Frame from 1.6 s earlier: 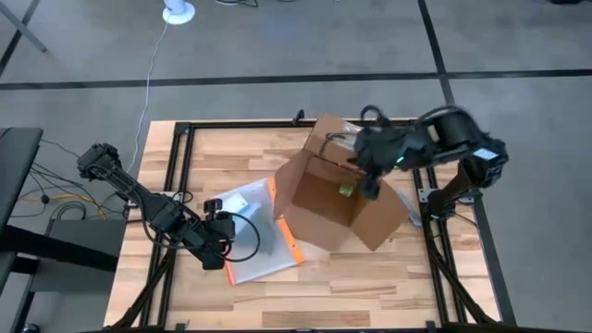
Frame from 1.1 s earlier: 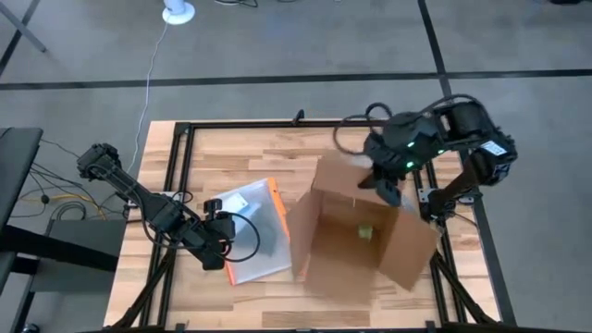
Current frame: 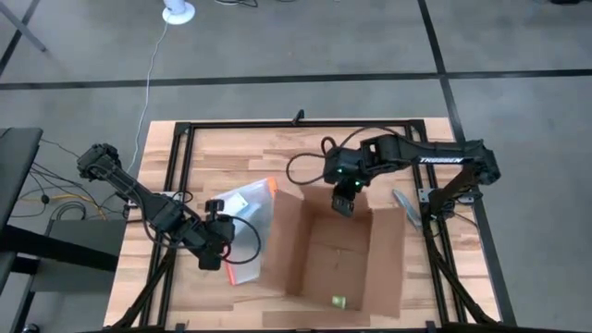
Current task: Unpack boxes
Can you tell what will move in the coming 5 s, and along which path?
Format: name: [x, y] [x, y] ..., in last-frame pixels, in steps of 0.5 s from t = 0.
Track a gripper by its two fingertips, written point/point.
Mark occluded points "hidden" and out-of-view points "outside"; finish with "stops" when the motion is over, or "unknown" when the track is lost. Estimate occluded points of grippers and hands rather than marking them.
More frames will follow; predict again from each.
open cardboard box: [333, 253] [337, 249] [342, 246] [346, 242] [346, 243] [340, 251] [339, 251] [339, 253] [343, 258] [344, 263] [345, 263]
small green container: [339, 302] [338, 299] [338, 296] [338, 293] [338, 292] [336, 290] [327, 290] [319, 291] [324, 297] [329, 308] [327, 308]
left gripper: [231, 232]/[230, 243] [259, 232]/[256, 243] [287, 231]/[282, 243] [314, 230]/[308, 243] [323, 221]/[318, 227] [321, 227]/[316, 230] [319, 227]/[314, 230] [319, 228]/[314, 232] [317, 234]/[313, 238] stops
right gripper: [336, 197]/[337, 202] [337, 214]/[340, 224] [338, 232]/[344, 247] [339, 249]/[348, 269] [337, 250]/[341, 268] [335, 258]/[339, 277] [330, 266]/[336, 285] [324, 249]/[332, 280] [326, 268]/[332, 288] [323, 276]/[332, 292] [322, 278]/[331, 295]

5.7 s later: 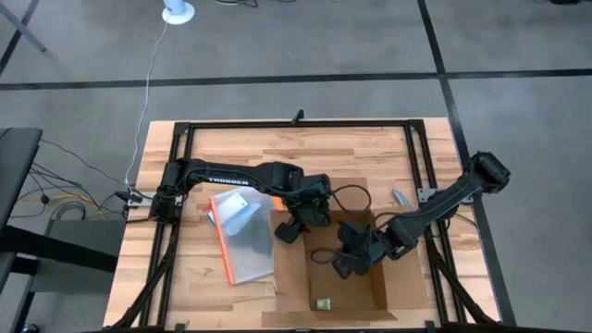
open cardboard box: [344, 254] [345, 254] [345, 254] [344, 254] [343, 252] [336, 241] [329, 228] [337, 216] [355, 198] [356, 204] [358, 207]
small green container: [324, 303] [324, 303] [324, 303] [324, 303] [323, 300] [313, 276] [299, 249] hidden hidden [362, 221] hidden
left gripper: [312, 228]/[307, 231] [312, 228]/[307, 231] [321, 196]/[317, 210] [325, 190]/[321, 208] [326, 199]/[323, 209] [329, 192]/[327, 197] [332, 183]/[331, 187] [337, 176]/[336, 181] [346, 160]/[345, 165] stops
right gripper: [339, 223]/[334, 252] [345, 218]/[340, 246] [353, 232]/[348, 259] [357, 239]/[353, 265] [358, 240]/[353, 265] [358, 235]/[351, 258] [341, 229]/[344, 246] [337, 219]/[344, 237] [345, 200]/[342, 223] [338, 201]/[338, 220] [337, 209]/[341, 226]

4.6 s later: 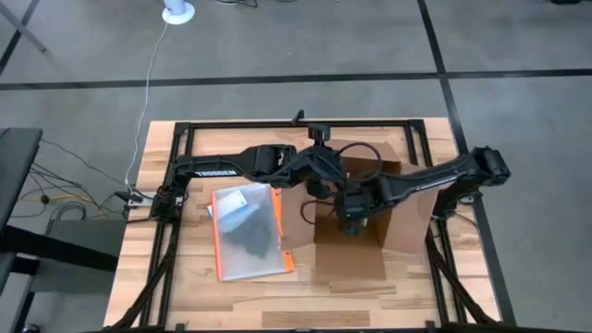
open cardboard box: [355, 206] [359, 207] [354, 208] [353, 203] [352, 198] [352, 193] [348, 196] [345, 198] [344, 185] [342, 173] [342, 173]
small green container: [362, 221] hidden hidden hidden hidden [352, 227] hidden [329, 254] [319, 254] [324, 260] [353, 282]
left gripper: [346, 162]/[345, 166] [349, 165]/[348, 169] [348, 166]/[347, 171] [345, 159]/[344, 164] [342, 152]/[342, 157] [339, 145]/[339, 150] [325, 145]/[326, 158] [273, 180]/[270, 195] [215, 226]/[209, 239] [184, 255]/[178, 264] [186, 267]/[181, 275]
right gripper: [336, 202]/[338, 220] [338, 211]/[341, 228] [338, 217]/[340, 228] [342, 218]/[344, 230] [347, 219]/[347, 231] [352, 220]/[351, 232] [358, 221]/[357, 233] [344, 238]/[341, 251] [322, 247]/[319, 261] [328, 254]/[325, 268] [358, 275]/[354, 289]

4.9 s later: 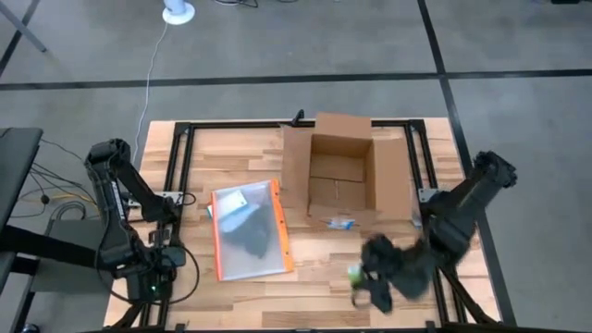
open cardboard box: [342, 173] [342, 173] [348, 168] [349, 166] [349, 166] [349, 166] [350, 166] [354, 155] stops
small green container: [355, 274] [346, 314] [351, 321] [326, 305] [273, 287] [253, 280] hidden hidden hidden hidden hidden
clear pouch with orange edges: [251, 230] [251, 230] [260, 224] [262, 224] [262, 224] [262, 224] [264, 218] [265, 218] [265, 216] stops
small white and blue box: [228, 205] [228, 205] [228, 222] [228, 226] [228, 227] [228, 228] [228, 229] [240, 238] [243, 240] stops
left gripper: [177, 266]/[171, 275] [221, 267]/[220, 276] [266, 250]/[266, 257] [247, 250]/[246, 261] [230, 237]/[229, 251] [223, 220]/[225, 238] [228, 213]/[231, 226] [242, 228]/[244, 240] [251, 234]/[252, 246] [250, 237]/[250, 248] [237, 243]/[237, 255]
right gripper: [360, 267]/[356, 281] [351, 308]/[347, 322] [356, 314]/[352, 327] [330, 298]/[325, 313] [275, 280]/[269, 295] [258, 274]/[249, 288] [261, 255]/[259, 268] [268, 243]/[269, 256] [269, 234]/[271, 247] [277, 240]/[268, 265] [304, 277]/[298, 298]

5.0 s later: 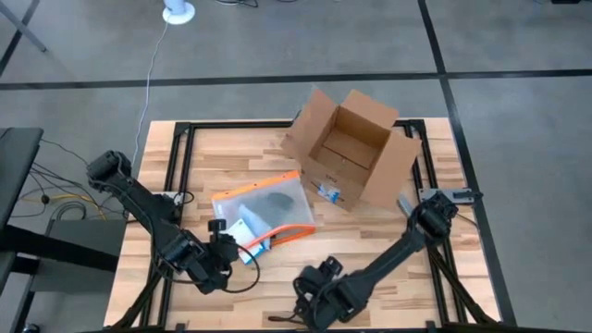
clear pouch with orange edges: [264, 212] [264, 212] [264, 212] [263, 212] [263, 212] [262, 212] [261, 212] [261, 212] [260, 214] [258, 218] [255, 227]
small white and blue box: [244, 241] [243, 240] [242, 239] [241, 239] [240, 239] [240, 240] [240, 241] [240, 241] [244, 244] [249, 250] [253, 254]
left gripper: [237, 243]/[237, 255] [234, 246]/[235, 255] [231, 249]/[234, 255] [229, 250]/[233, 255] [230, 248]/[234, 252] [231, 248]/[235, 252] [232, 250]/[236, 253] [232, 249]/[236, 253] [236, 252]/[240, 256] [243, 258]/[246, 262] [240, 264]/[243, 268]
right gripper: [304, 277]/[298, 298] [314, 280]/[308, 299] [324, 283]/[318, 299] [332, 286]/[325, 299] [331, 285]/[324, 298] [330, 284]/[323, 296] [330, 283]/[323, 295] stops

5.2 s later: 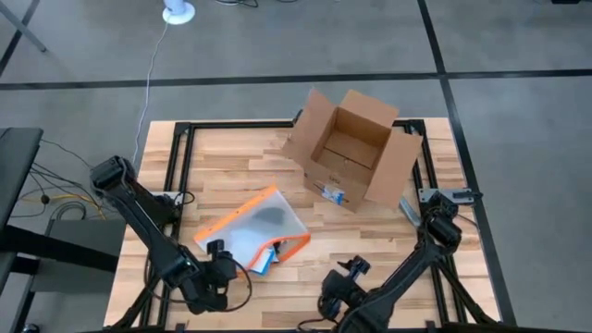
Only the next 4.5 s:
clear pouch with orange edges: [253, 231] [252, 234] [250, 236] [249, 238] [248, 239] [254, 248] [258, 258] [257, 269] [257, 269] [262, 266]
small white and blue box: [253, 255] [256, 257] [257, 258] [257, 260] [256, 258] [259, 263] [258, 271] [237, 287] [237, 287] [238, 280]
left gripper: [237, 266]/[239, 270] [234, 269]/[236, 273] [233, 271]/[235, 275] [231, 273]/[233, 277] [231, 274]/[233, 278] [229, 278]/[230, 282] [227, 279]/[228, 283] [225, 271]/[226, 275] [227, 274]/[228, 277] [230, 263]/[231, 267]
right gripper: [327, 279]/[321, 298] [309, 266]/[302, 285] [295, 259]/[291, 277] [281, 251]/[280, 270] [276, 247]/[277, 265] [273, 245]/[278, 267] [272, 242]/[278, 268] [278, 237]/[274, 266] [277, 234]/[269, 273] [263, 233]/[257, 268]

